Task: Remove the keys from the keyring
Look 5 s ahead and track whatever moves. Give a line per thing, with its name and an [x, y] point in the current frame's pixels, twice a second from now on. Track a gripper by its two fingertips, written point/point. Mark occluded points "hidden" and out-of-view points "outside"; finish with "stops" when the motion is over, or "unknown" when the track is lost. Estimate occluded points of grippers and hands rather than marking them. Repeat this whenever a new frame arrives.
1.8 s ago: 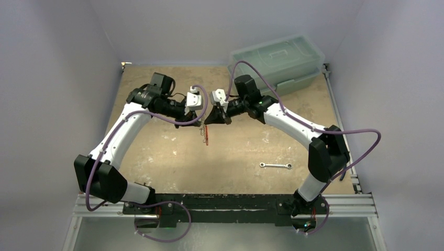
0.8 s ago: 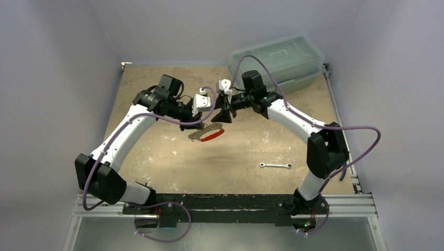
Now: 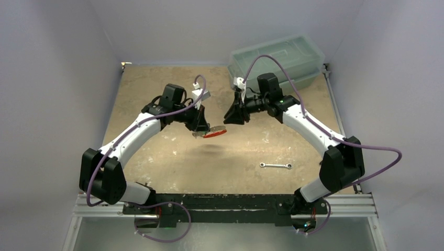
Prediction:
robot's right gripper: [224, 121]/[224, 117] [224, 130]/[224, 129] [212, 138]/[212, 136] [210, 129]/[211, 126] [210, 126]/[211, 122] [208, 130]/[209, 124] [207, 129]/[208, 123] [207, 128]/[208, 123] [206, 125]/[206, 125] [208, 125]/[208, 124] [207, 128]/[207, 128]

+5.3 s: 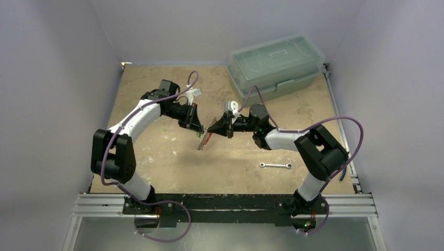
metal keyring holder with red handle: [207, 135] [209, 137] [211, 139] [213, 141] [212, 145] [211, 145] [206, 149] [205, 150] [205, 148] [206, 147] [208, 145]
key with green tag: [200, 134] [202, 137] [201, 137] [205, 141] [207, 143] [208, 143] [207, 145] [207, 146] [207, 144] stops
robot's left gripper: [203, 131]/[204, 131] [205, 135]/[206, 135] [205, 134]/[205, 134] [206, 138]/[206, 138] [211, 142]/[211, 142] [211, 142]/[211, 142] [211, 143]/[211, 143] [211, 144]/[212, 144] [211, 143]/[212, 143] [209, 140]/[210, 140] [208, 139]/[209, 139]
robot's right gripper: [207, 130]/[207, 129] [207, 132]/[207, 132] [209, 132]/[209, 132] [211, 135]/[211, 135] [216, 137]/[216, 137] [215, 136]/[215, 136] [221, 140]/[222, 135] [215, 143]/[215, 137] [211, 144]/[212, 139] [211, 141]/[211, 141] [214, 138]/[214, 138]

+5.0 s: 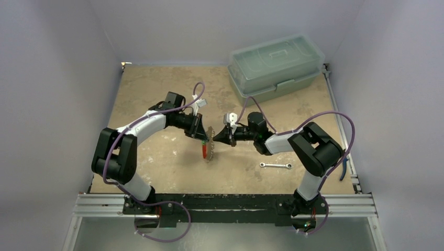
robot's right gripper: [213, 139]/[213, 138] [215, 143]/[216, 137] [212, 141]/[213, 134] [209, 141]/[210, 137] [209, 141]/[209, 138] [215, 138]/[216, 133] [213, 140]/[214, 134] [212, 142]/[213, 136] [214, 148]/[213, 139] [211, 142]/[212, 136] [211, 140]/[211, 139]

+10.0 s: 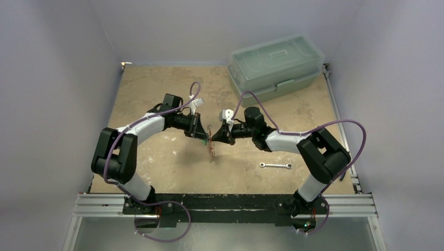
metal keyring holder with red handle: [212, 144] [212, 145] [218, 141] [222, 141] [217, 150] stops
key with green tag: [206, 141] [205, 141] [204, 141] [202, 140] [199, 137] [194, 137] [189, 140] [192, 148] [193, 151] stops
robot's left gripper: [209, 139]/[209, 139] [208, 139]/[208, 139] [207, 139]/[207, 139] [205, 137]/[206, 138] [200, 134]/[201, 134] [198, 135]/[198, 135] [191, 139]/[191, 139] [196, 146]/[197, 146] [197, 150]/[197, 150] [192, 149]/[195, 150] [189, 145]/[195, 148]
robot's right gripper: [211, 139]/[211, 138] [211, 139]/[211, 139] [217, 134]/[217, 134] [221, 132]/[221, 132] [209, 143]/[209, 139] [213, 146]/[214, 137] [225, 141]/[228, 126] [229, 144]/[231, 128] [227, 138]/[230, 121] [229, 133]/[233, 115] [232, 133]/[236, 115]

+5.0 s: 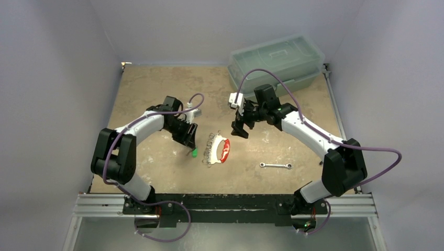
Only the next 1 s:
robot's left gripper: [189, 145]/[195, 148] [181, 127]/[193, 134] [144, 107]/[161, 109]
robot's right gripper: [232, 133]/[236, 115] [241, 128]/[247, 110] [275, 110]/[289, 101]

